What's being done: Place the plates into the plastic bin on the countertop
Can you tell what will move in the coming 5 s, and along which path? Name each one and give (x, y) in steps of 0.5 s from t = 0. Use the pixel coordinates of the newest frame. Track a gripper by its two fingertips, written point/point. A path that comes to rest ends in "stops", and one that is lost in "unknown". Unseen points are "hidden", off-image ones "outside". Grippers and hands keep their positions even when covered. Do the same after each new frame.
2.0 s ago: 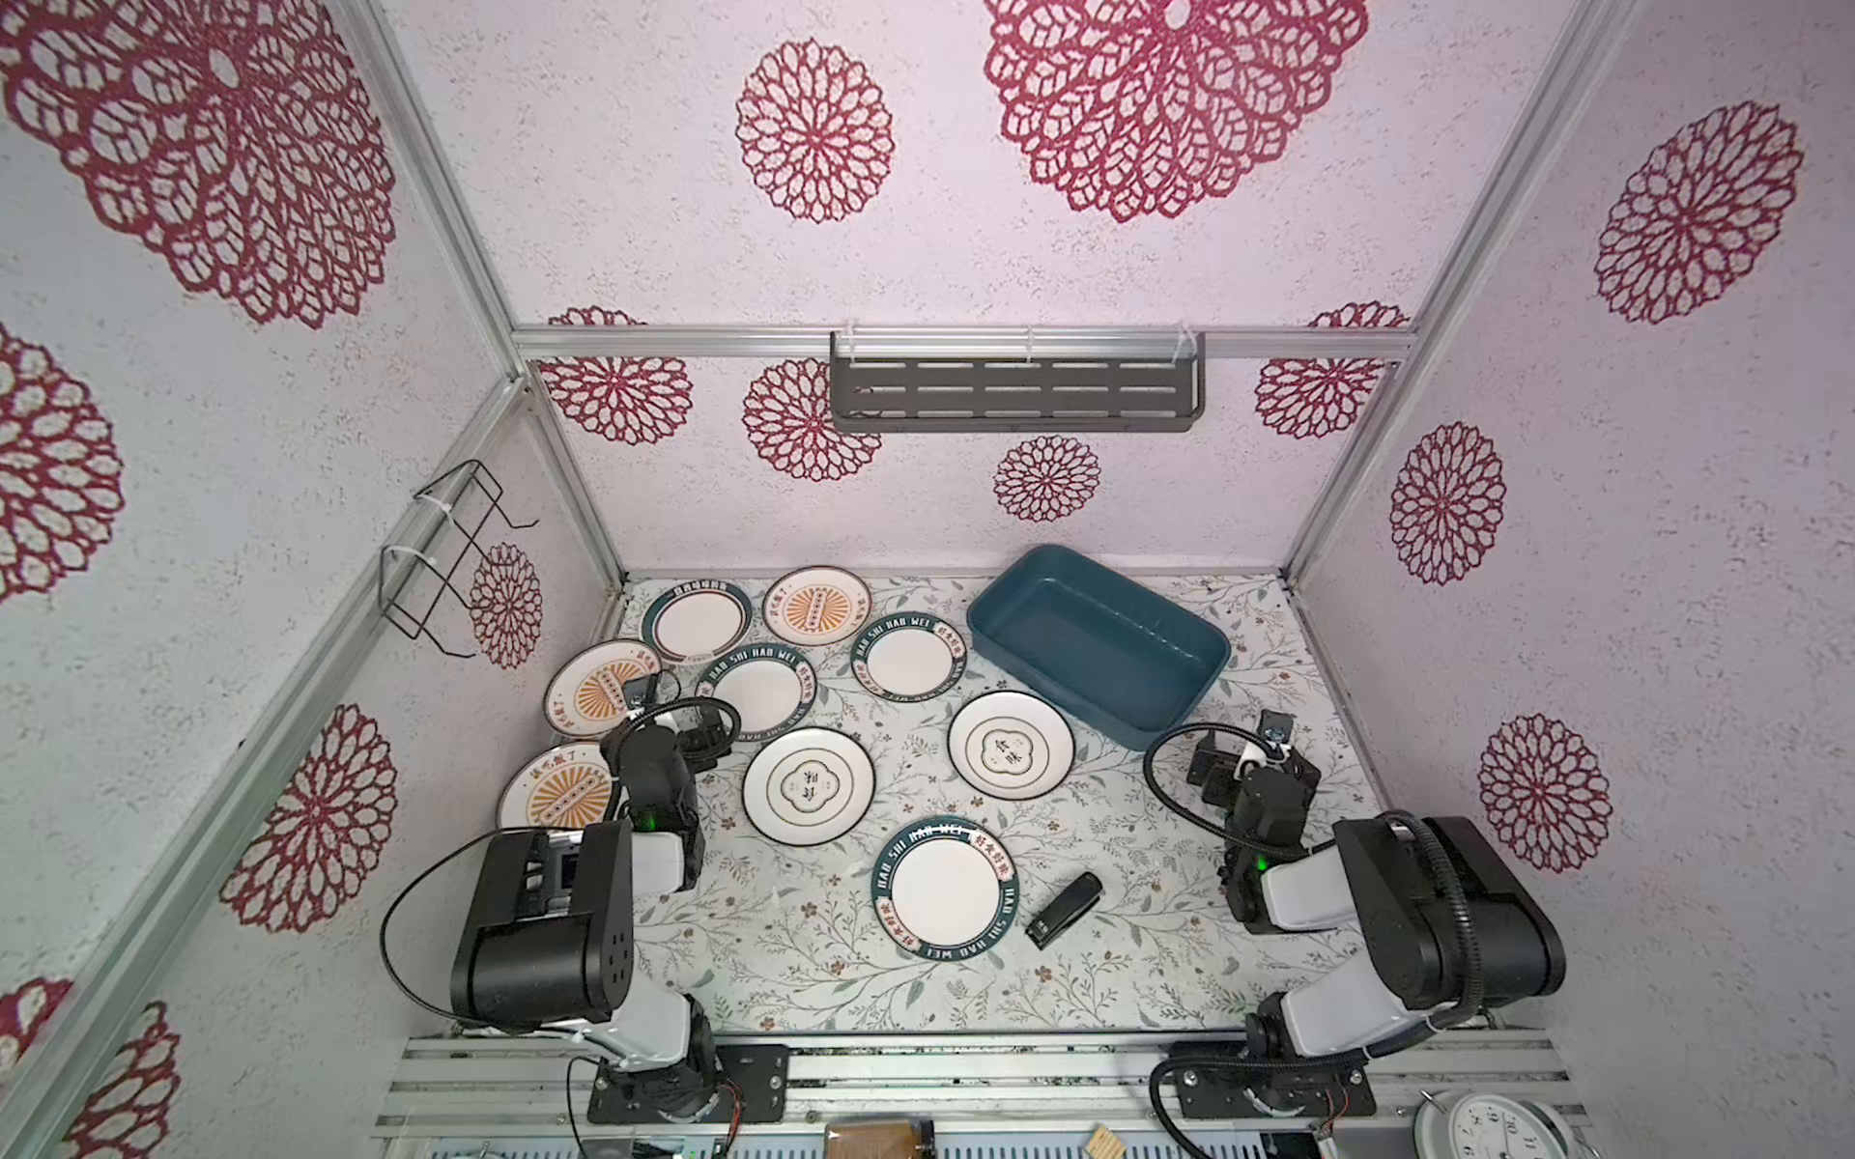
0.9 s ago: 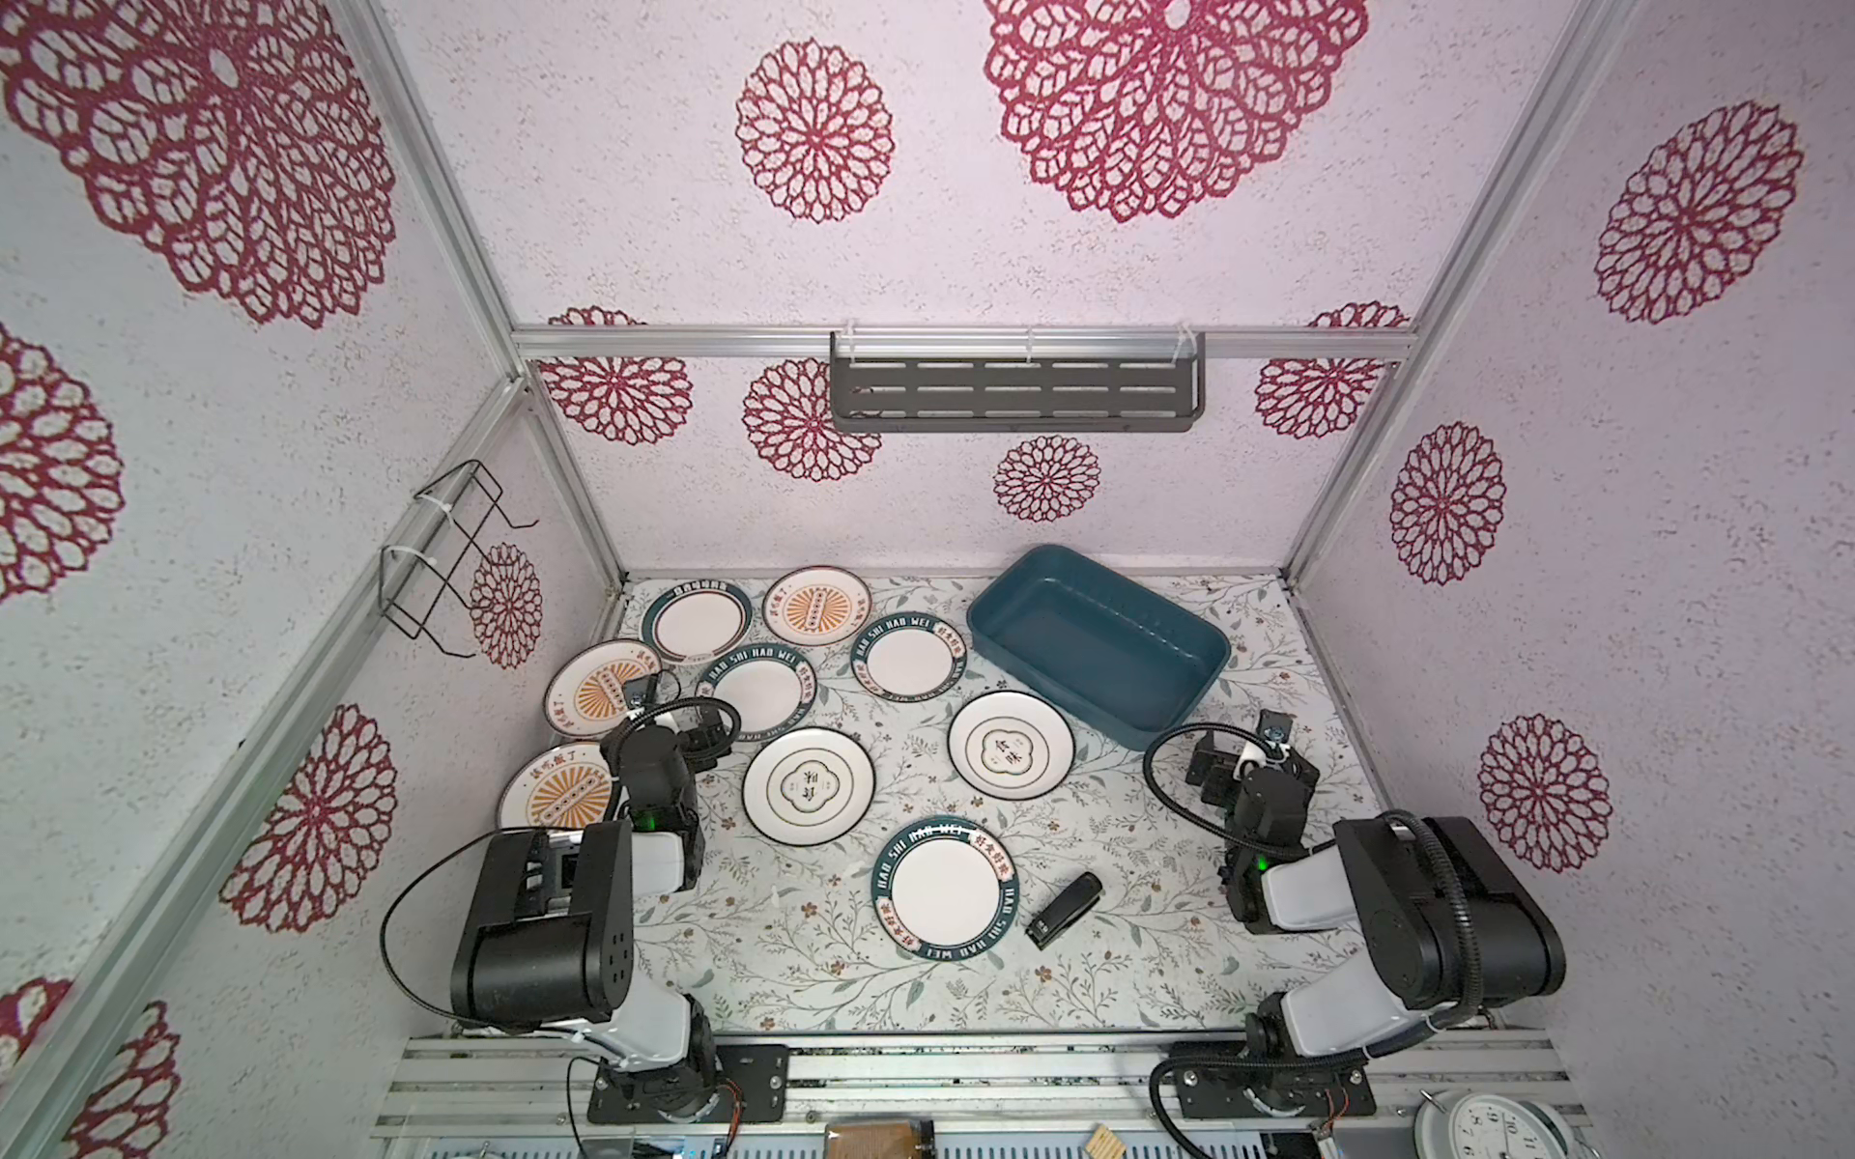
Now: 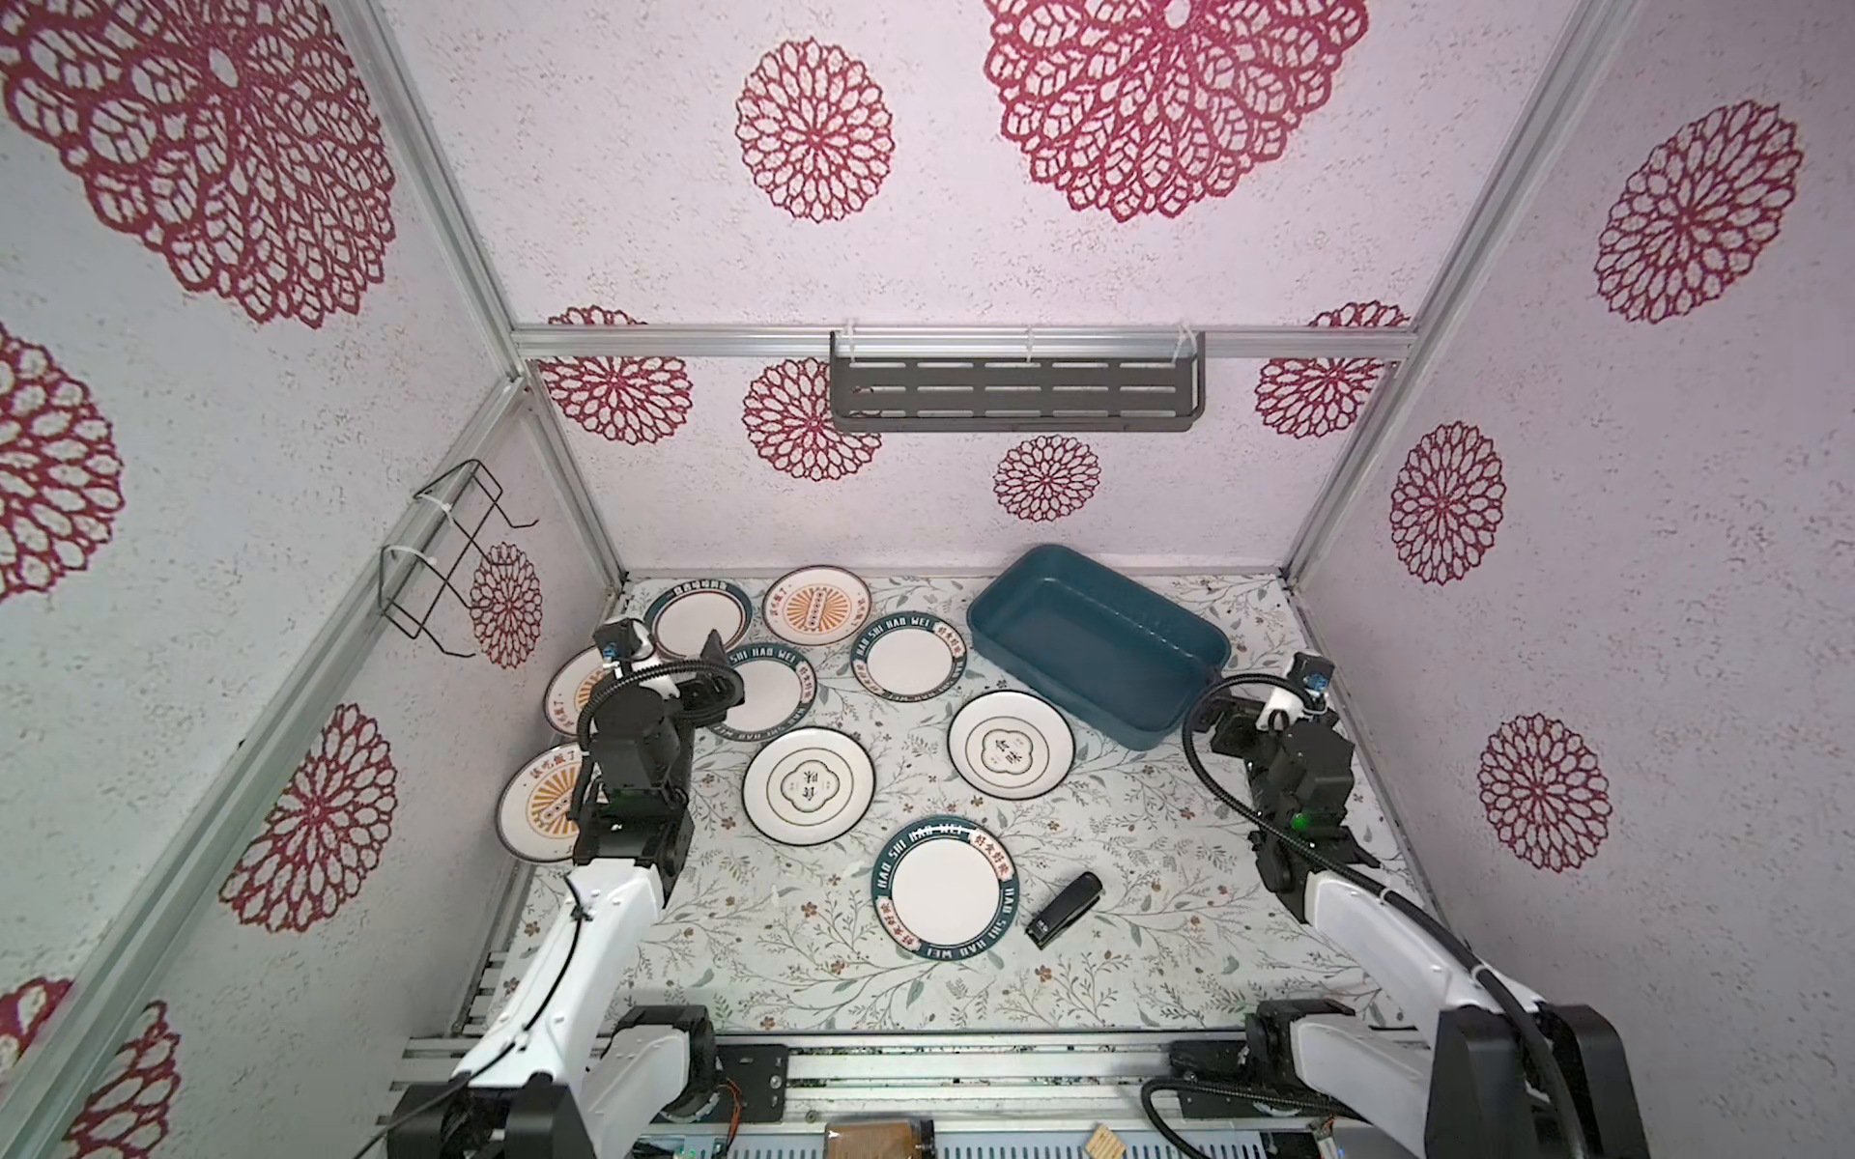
green-rimmed lettered plate: (945, 887) (945, 887) (945, 887) (945, 887) (945, 887) (945, 887) (940, 892) (930, 897) (935, 878) (971, 804) (1034, 694)
robot's left gripper: (642, 658)/(720, 636) (840, 707)/(892, 678) (837, 692)/(886, 660) (867, 779)/(926, 758) (871, 845)/(933, 830) (867, 870)/(928, 853) (879, 865)/(937, 846) (884, 847)/(939, 826) (866, 839)/(927, 818) (852, 763)/(913, 744) (854, 708)/(916, 692)
robot's right gripper: (1204, 673)/(1282, 688) (1040, 728)/(1095, 741) (990, 713)/(1047, 727) (975, 789)/(1035, 785) (976, 854)/(1019, 845) (981, 877)/(1019, 869) (981, 879)/(998, 876) (983, 874)/(988, 873) (988, 844)/(991, 844) (1028, 790)/(1032, 791) (1101, 685)/(1103, 687)

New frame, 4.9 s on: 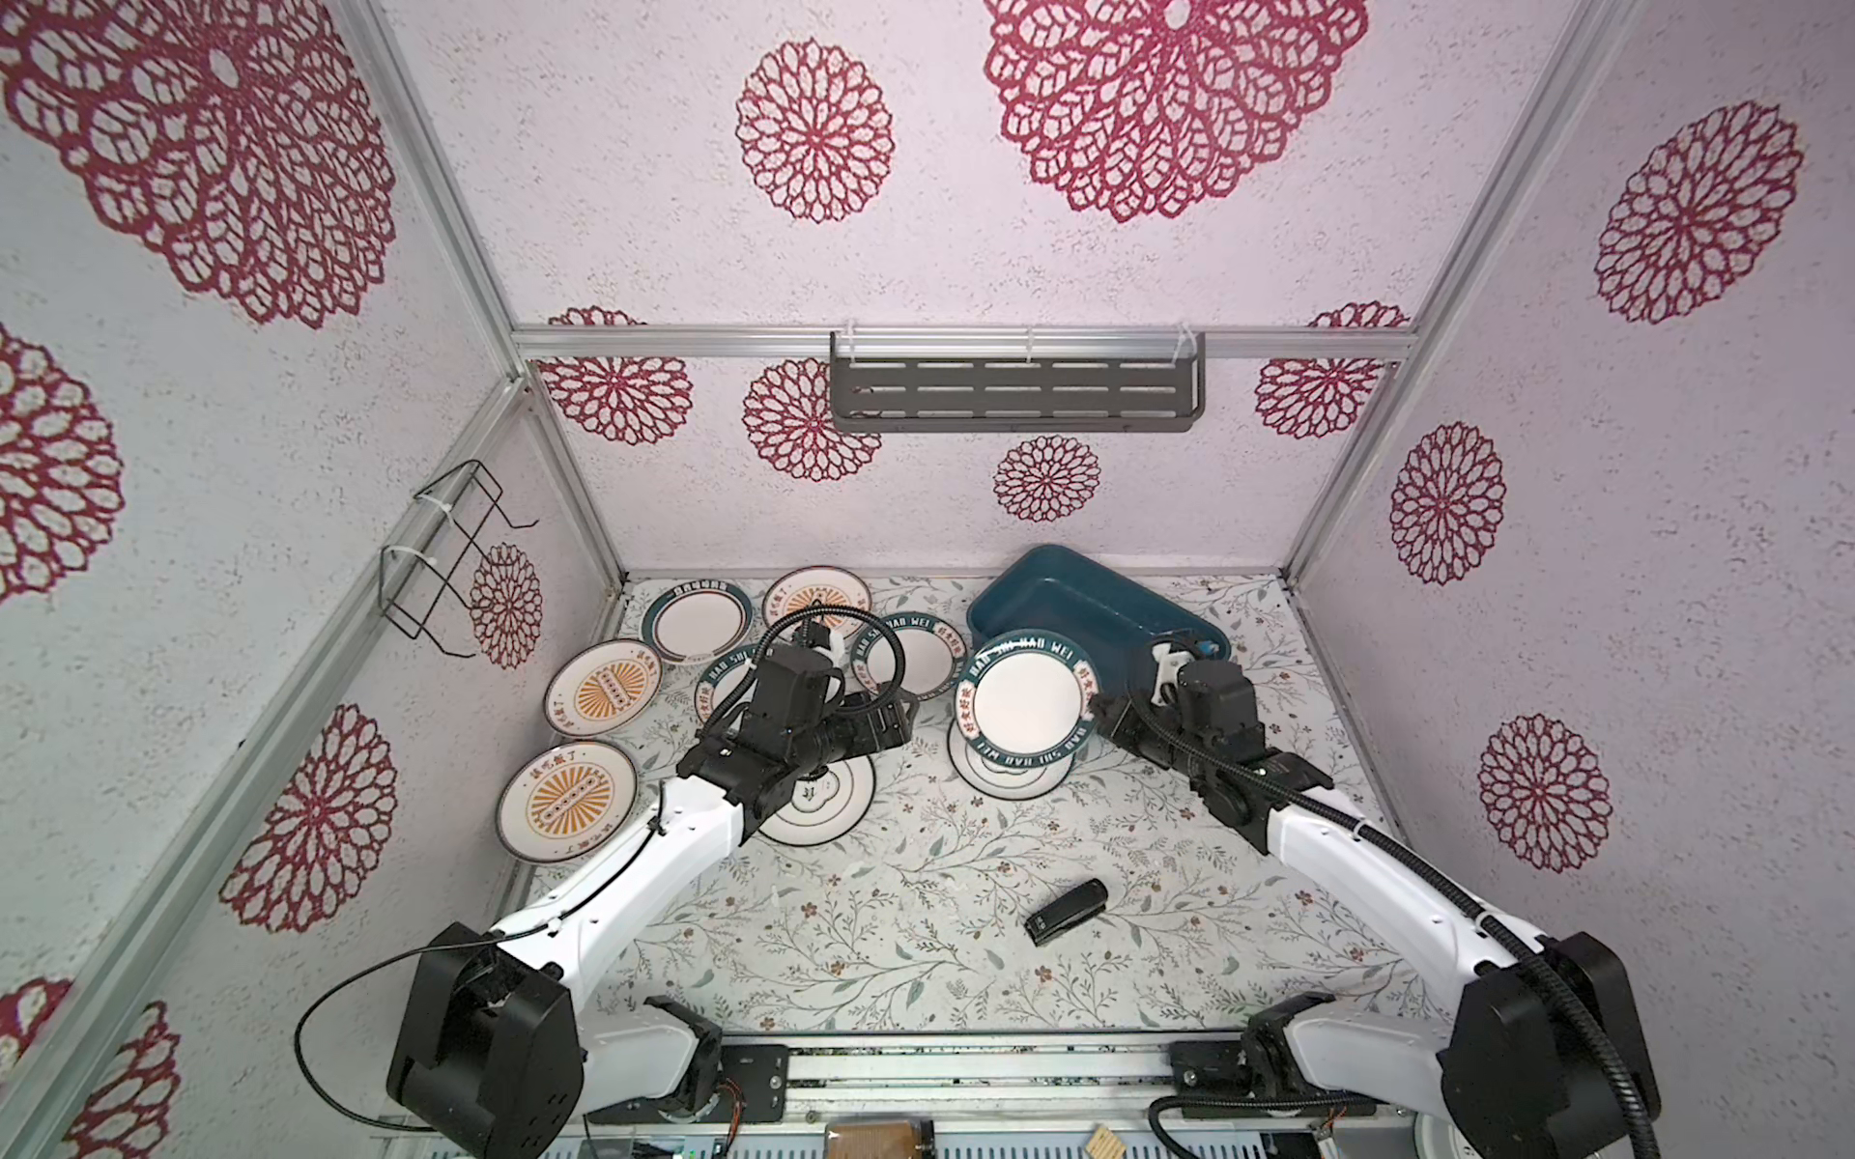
green-rimmed lettered plate: (1026, 701) (1088, 647) (1106, 630) (1096, 637) stops
robot's left gripper: (854, 717)/(916, 701) (876, 668)/(937, 654) (888, 638)/(950, 630) (884, 630)/(947, 623) (878, 638)/(942, 630) (870, 637)/(934, 629) (858, 628)/(925, 623) (867, 639)/(931, 632) (850, 683)/(912, 665) (822, 694)/(887, 672) (840, 696)/(901, 673)
robot's right gripper: (1091, 701)/(1094, 702) (1159, 652)/(1161, 655) (1157, 638)/(1160, 641) (1147, 650)/(1149, 653) (1143, 650)/(1145, 653) (1143, 642)/(1154, 655) (1137, 636)/(1166, 668) (1112, 617)/(1164, 652) (1103, 714)/(1158, 741) (1072, 731)/(1123, 759) (1058, 745)/(1103, 780)

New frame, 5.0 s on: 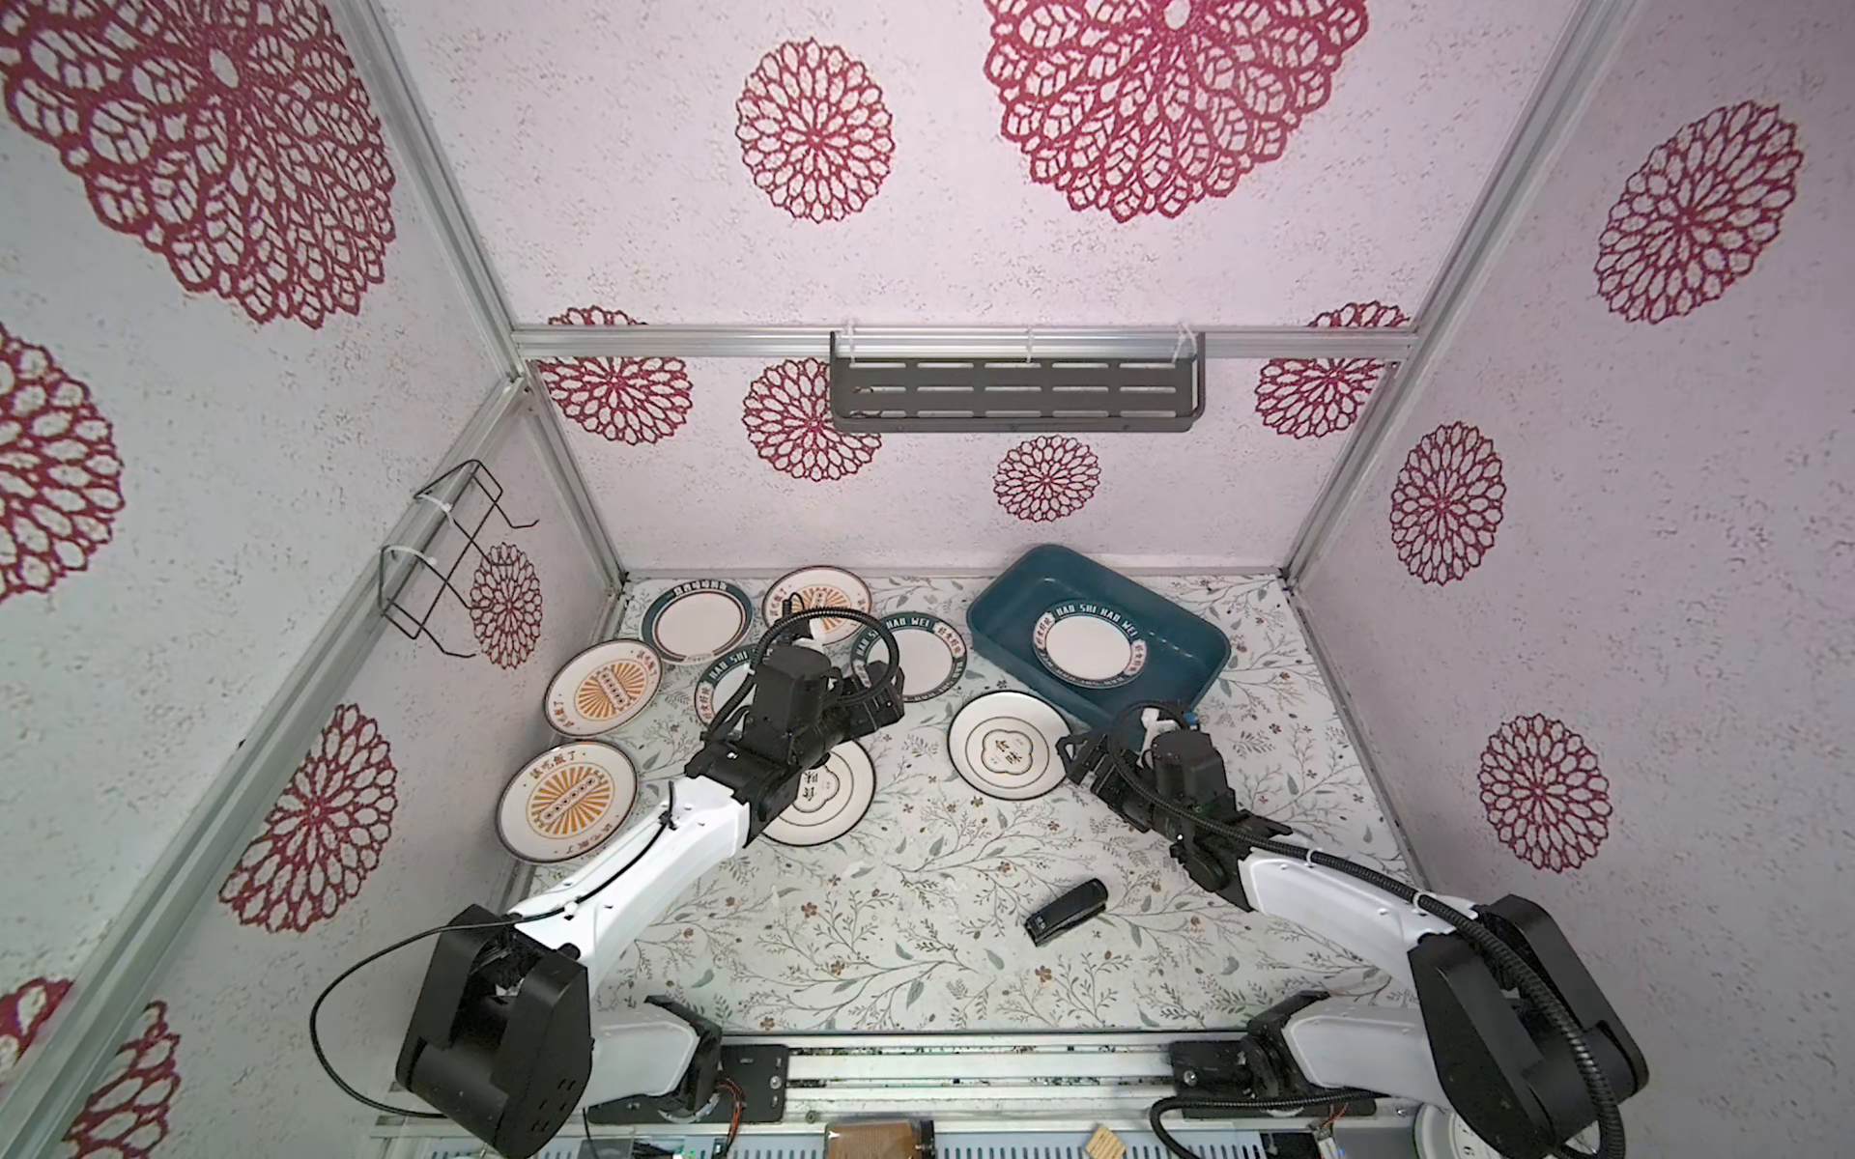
white plate with thin dark rim: (1012, 745) (1012, 745) (1012, 745) (1012, 745) (1003, 742) (995, 739) (991, 734) (986, 729) (991, 716) (1037, 668) (1098, 615)
robot's left gripper: (840, 696)/(901, 673) (853, 716)/(912, 695) (862, 727)/(920, 711) (875, 734)/(931, 719) (873, 735)/(929, 719) (870, 733)/(926, 717) (861, 718)/(918, 701) (845, 698)/(904, 682) (843, 680)/(903, 664) (877, 668)/(934, 655) (960, 655)/(1014, 647)
robot's right gripper: (1058, 745)/(1103, 780) (1061, 755)/(1101, 797) (1057, 762)/(1092, 805) (1047, 767)/(1069, 796) (1040, 771)/(1044, 779) (1035, 770)/(1037, 773) (1034, 772)/(1037, 775) (1025, 770)/(1028, 773) (1035, 727)/(1039, 729) (1089, 691)/(1092, 693) (1147, 637)/(1150, 640)

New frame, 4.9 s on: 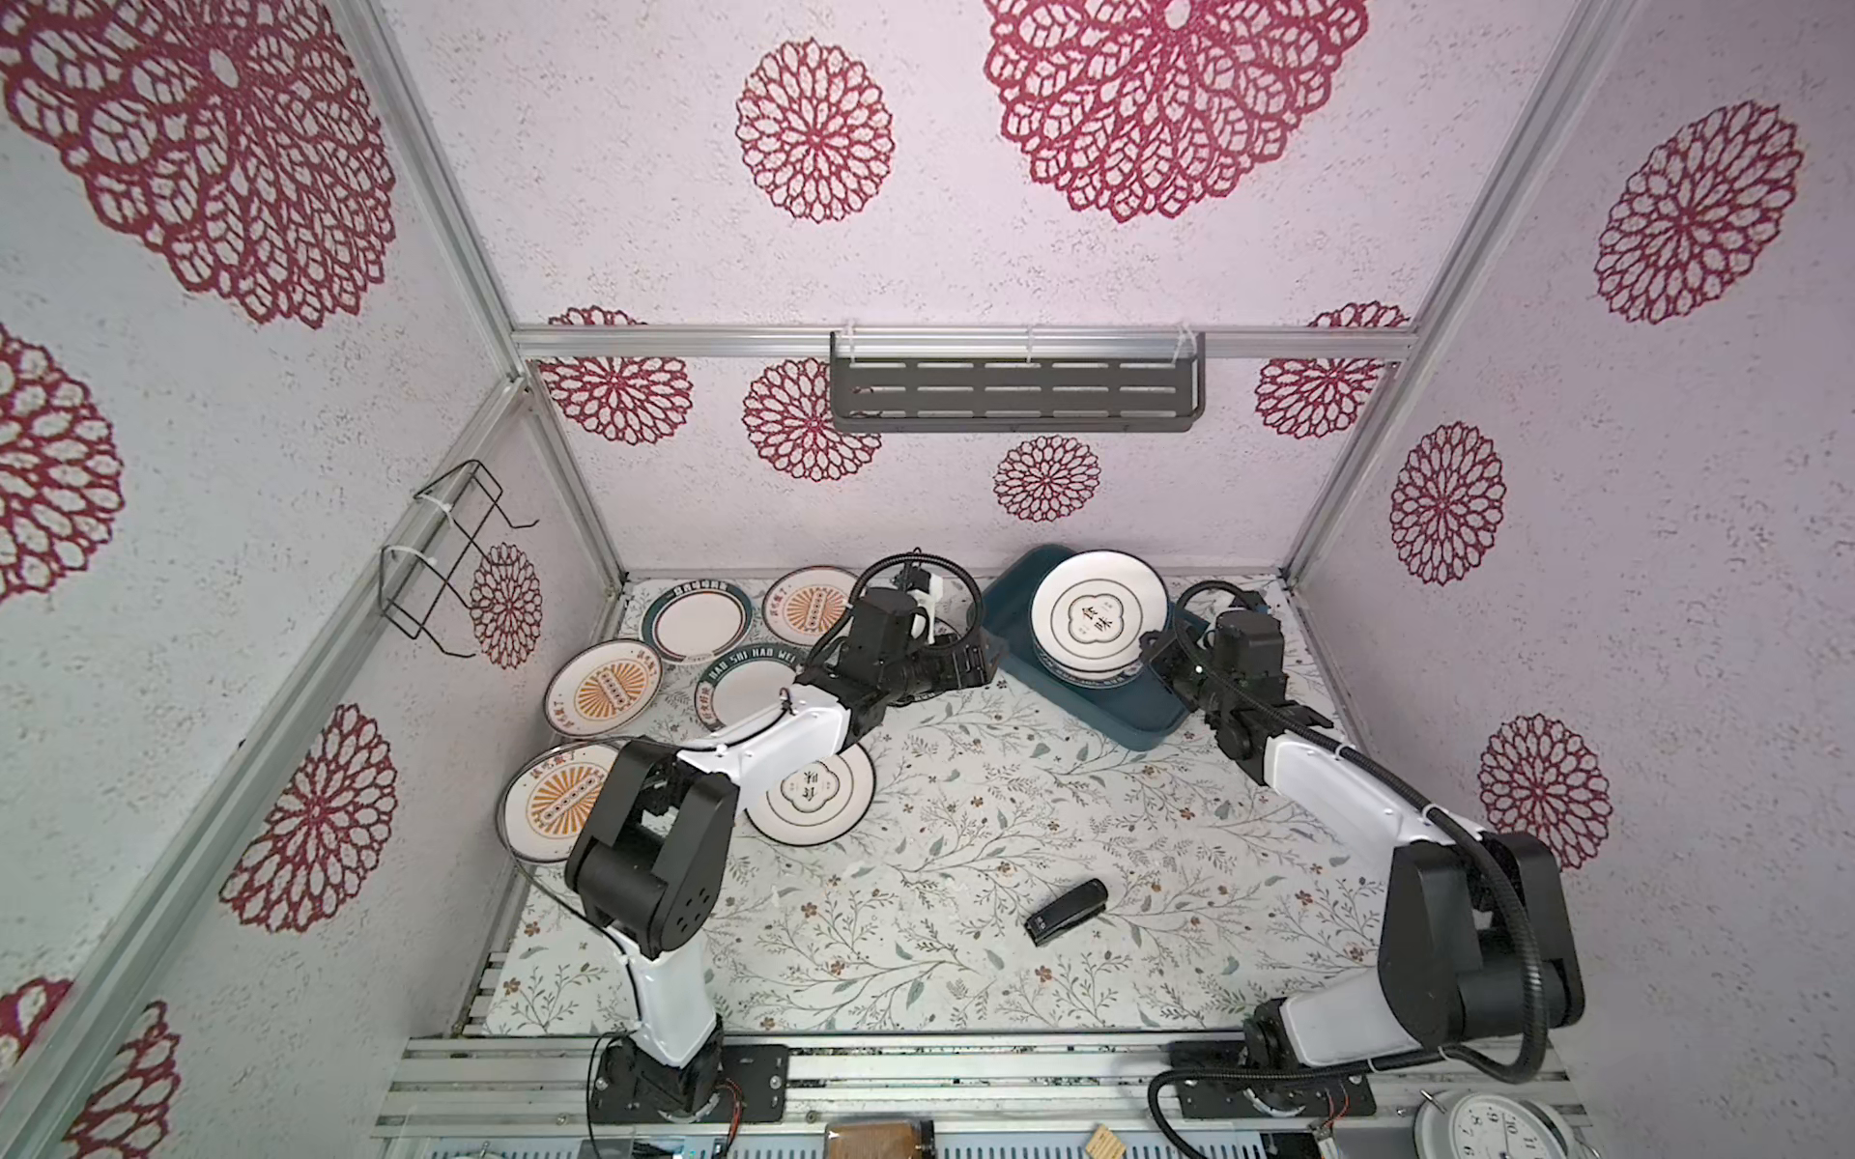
white plate with thin dark rim: (809, 785) (809, 785) (809, 785) (809, 785) (809, 785) (809, 785) (809, 785) (809, 785) (826, 779) (852, 771) (874, 762)
robot's left gripper: (952, 655)/(1006, 646) (967, 673)/(1019, 663) (960, 681)/(1013, 670) (952, 676)/(1005, 663) (936, 682)/(992, 670) (891, 680)/(950, 664) (782, 740)/(846, 710) (715, 797)/(771, 753) (736, 800)/(789, 757) (783, 787)/(834, 748) (821, 767)/(868, 730)
robot's right gripper: (1144, 638)/(1146, 641) (1141, 641)/(1143, 644) (1133, 646)/(1135, 649) (1133, 646)/(1139, 655) (1127, 636)/(1150, 664) (1112, 612)/(1155, 646) (990, 652)/(1047, 667) (879, 719)/(934, 721) (859, 740)/(909, 746) (874, 763)/(912, 773) (917, 767)/(939, 778)

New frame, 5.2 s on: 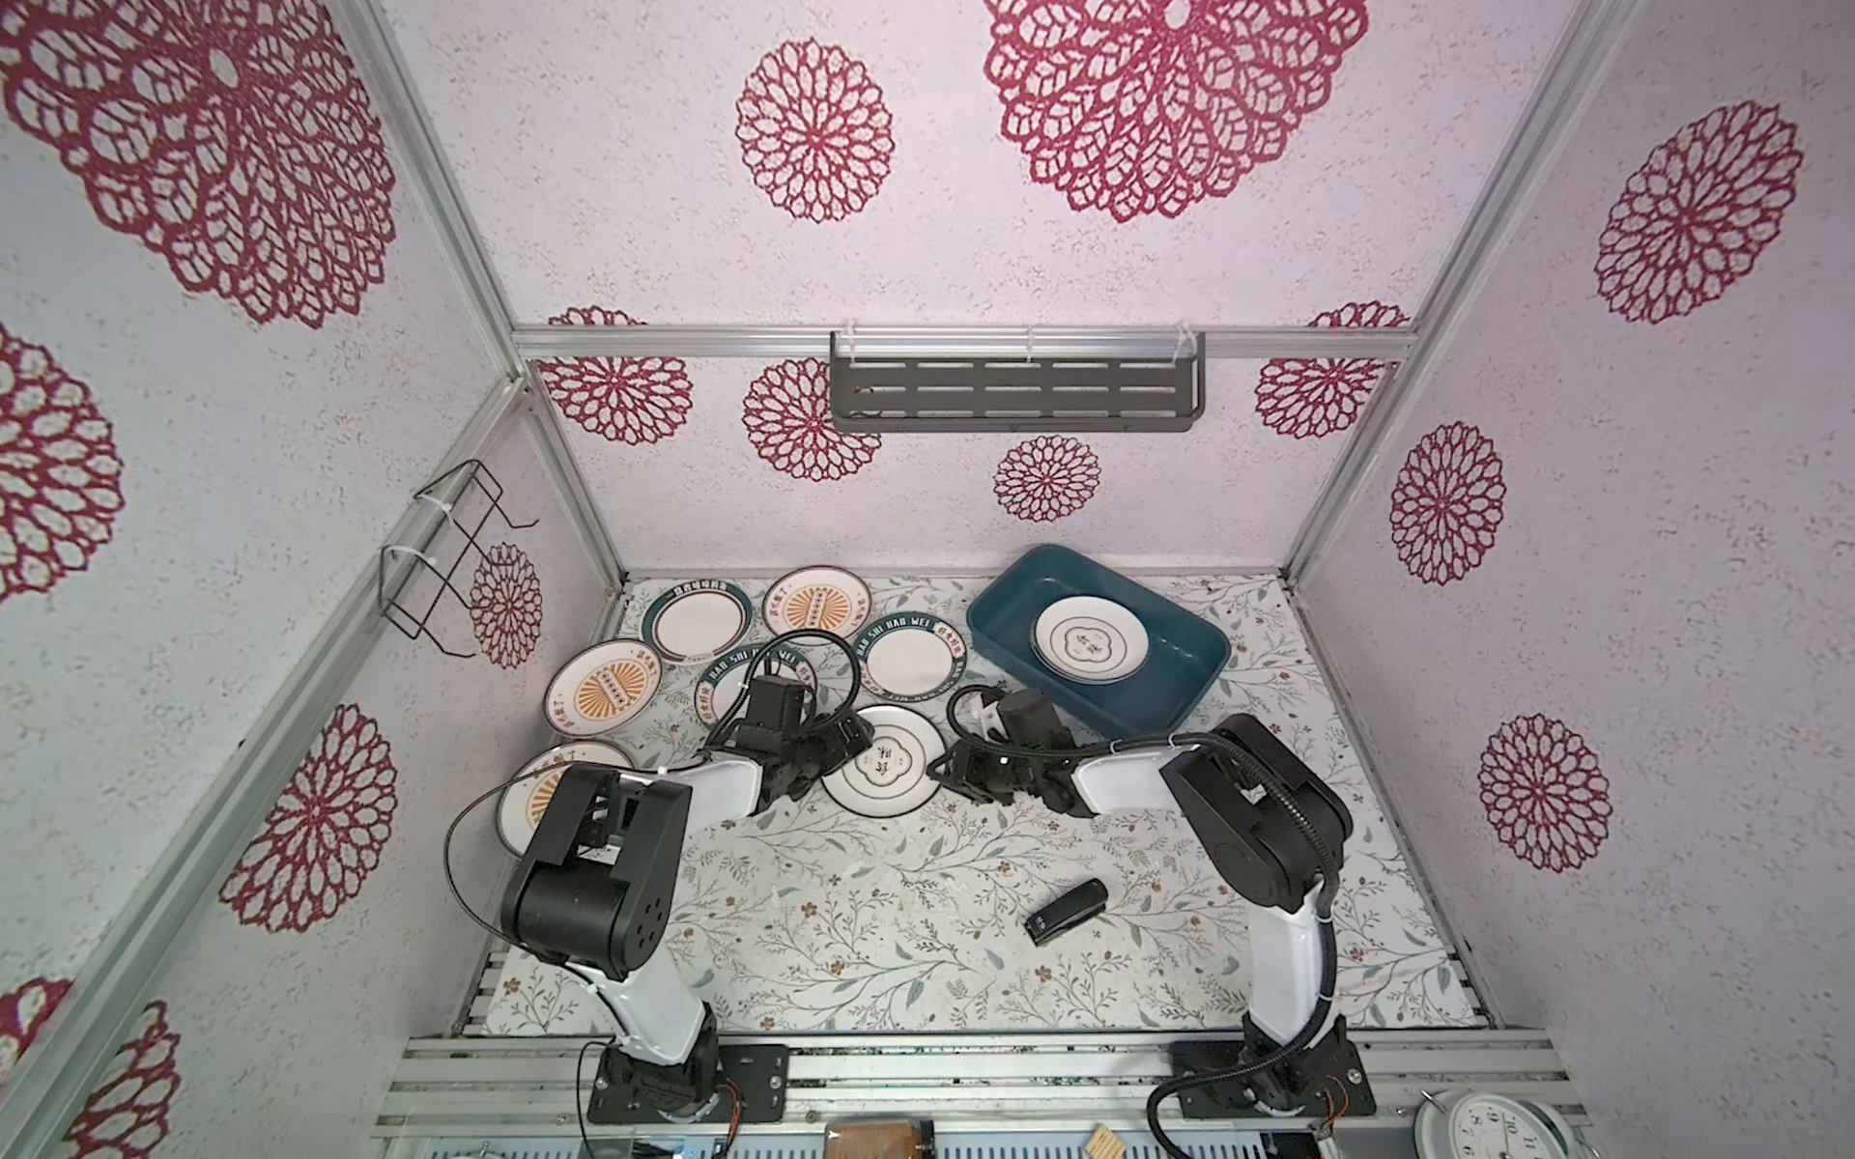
white plate with thin dark rim: (881, 759) (890, 756) (903, 748) (922, 721) (968, 661) (1038, 632) (1096, 623) stops
robot's left gripper: (826, 766)/(873, 730) (832, 767)/(881, 733) (806, 722)/(864, 699) (833, 691)/(891, 673) (895, 652)/(954, 649) (939, 659)/(996, 663) (963, 654)/(1019, 659) (966, 648)/(1022, 653) (961, 652)/(1018, 657) (958, 653)/(1016, 657) (941, 659)/(1002, 661)
robot's right gripper: (928, 771)/(941, 778) (943, 766)/(946, 768) (962, 754)/(964, 756) (980, 727)/(983, 729) (1023, 678)/(1025, 680) (1092, 654)/(1094, 656) (1134, 648)/(1136, 651) (1133, 647)/(1134, 650) (1132, 648)/(1134, 651) (1130, 638)/(1138, 651) (1124, 638)/(1147, 671)

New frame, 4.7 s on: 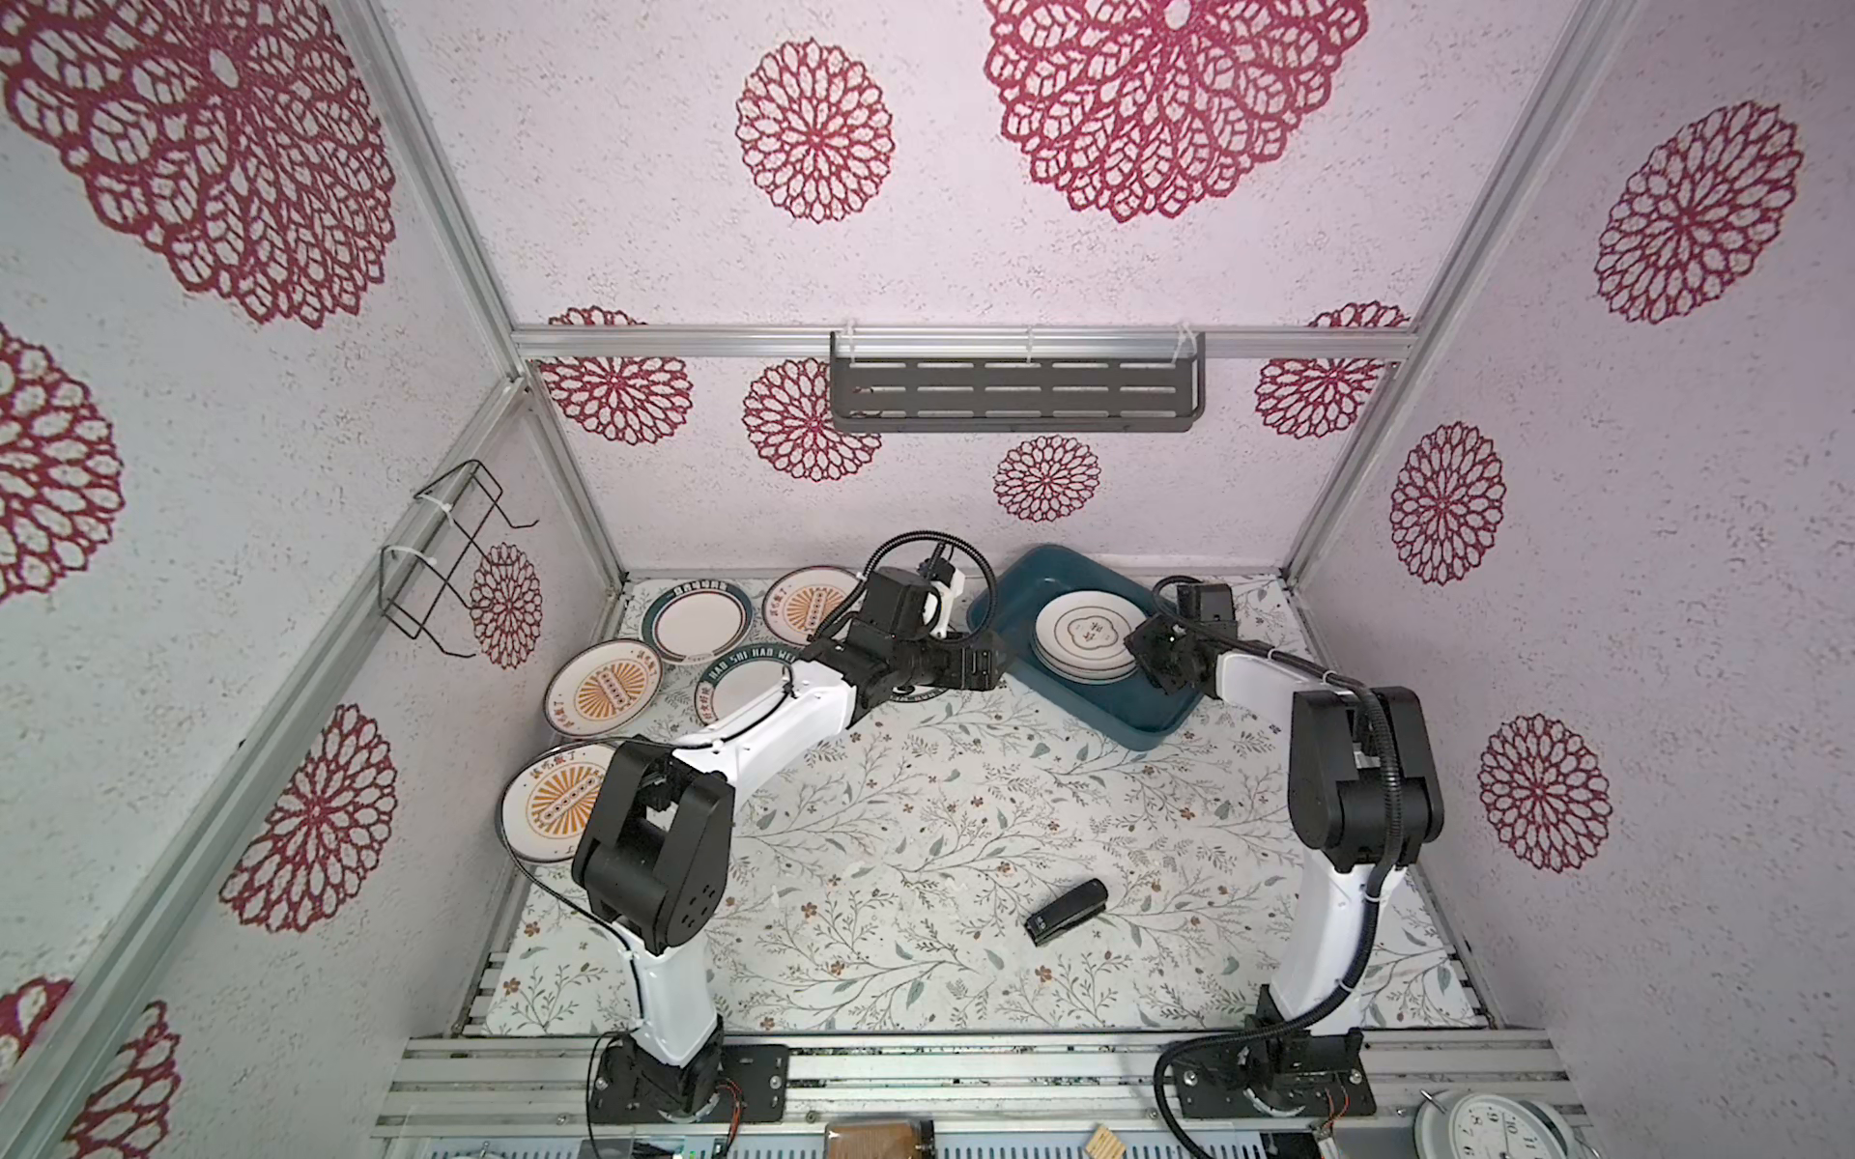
robot's left gripper: (955, 654)/(1013, 657) (929, 668)/(991, 669) (884, 683)/(945, 674) (826, 681)/(883, 661) (822, 676)/(874, 654) (834, 671)/(882, 646) (846, 670)/(889, 644) (861, 670)/(903, 646) (860, 676)/(902, 651) (826, 667)/(877, 643) (797, 662)/(855, 642)
robot's right gripper: (1128, 637)/(1142, 657) (1117, 630)/(1148, 670) (1035, 598)/(1076, 635) (949, 650)/(986, 682) (929, 654)/(959, 683) (934, 665)/(961, 693) (937, 663)/(961, 689) (945, 663)/(957, 678) (951, 670)/(953, 672) (966, 692)/(969, 694) (966, 720)/(968, 722)

